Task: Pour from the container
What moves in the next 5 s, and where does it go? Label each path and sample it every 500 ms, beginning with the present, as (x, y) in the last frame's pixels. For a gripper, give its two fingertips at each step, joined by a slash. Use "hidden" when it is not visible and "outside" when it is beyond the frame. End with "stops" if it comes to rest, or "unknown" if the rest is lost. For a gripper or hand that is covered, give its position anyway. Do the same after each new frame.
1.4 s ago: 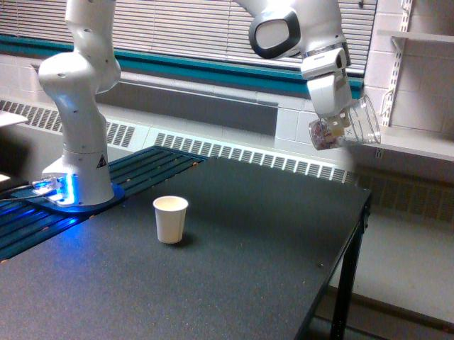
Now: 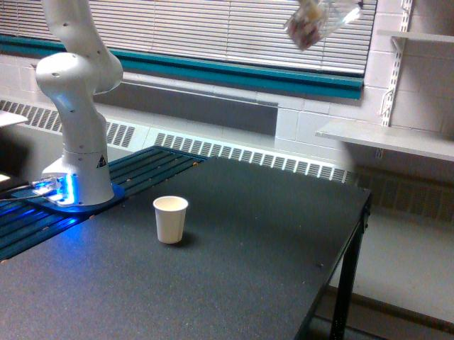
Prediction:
clear plastic cup: (323, 18) (297, 59) (265, 79) (241, 100) (219, 109) (197, 117) (185, 119) (174, 122) (166, 125) (162, 130) (157, 131)
pink wrapped candies: (303, 33) (275, 74) (243, 93) (219, 110) (199, 118) (177, 124) (165, 125) (155, 125) (148, 127) (147, 132) (145, 133)
gripper: (320, 21)/(321, 21) (293, 66)/(294, 66) (264, 84)/(265, 84) (240, 106)/(240, 106) (219, 115)/(220, 115) (196, 122)/(197, 122) (184, 124)/(185, 124) (173, 127)/(175, 127) (164, 127)/(166, 127) (160, 133)/(162, 133) (156, 134)/(158, 134)

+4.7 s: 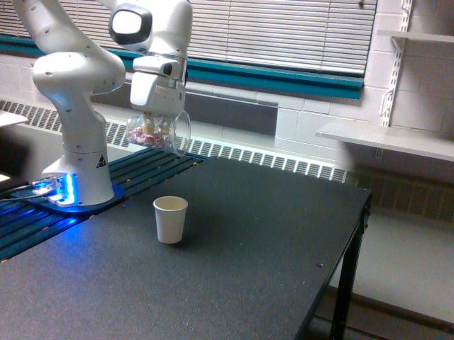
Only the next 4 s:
clear plastic cup: (160, 132) (154, 130) (149, 130) (145, 131) (145, 136) (144, 138) stops
pink wrapped candies: (147, 134) (142, 132) (136, 132) (133, 134) (133, 139) (139, 147) (159, 168) (178, 190) (190, 203)
gripper: (159, 134)/(160, 134) (153, 132)/(155, 132) (147, 131)/(149, 131) (144, 133)/(146, 133) (143, 136)/(145, 137) (143, 139)/(144, 139) (141, 141)/(142, 141) stops

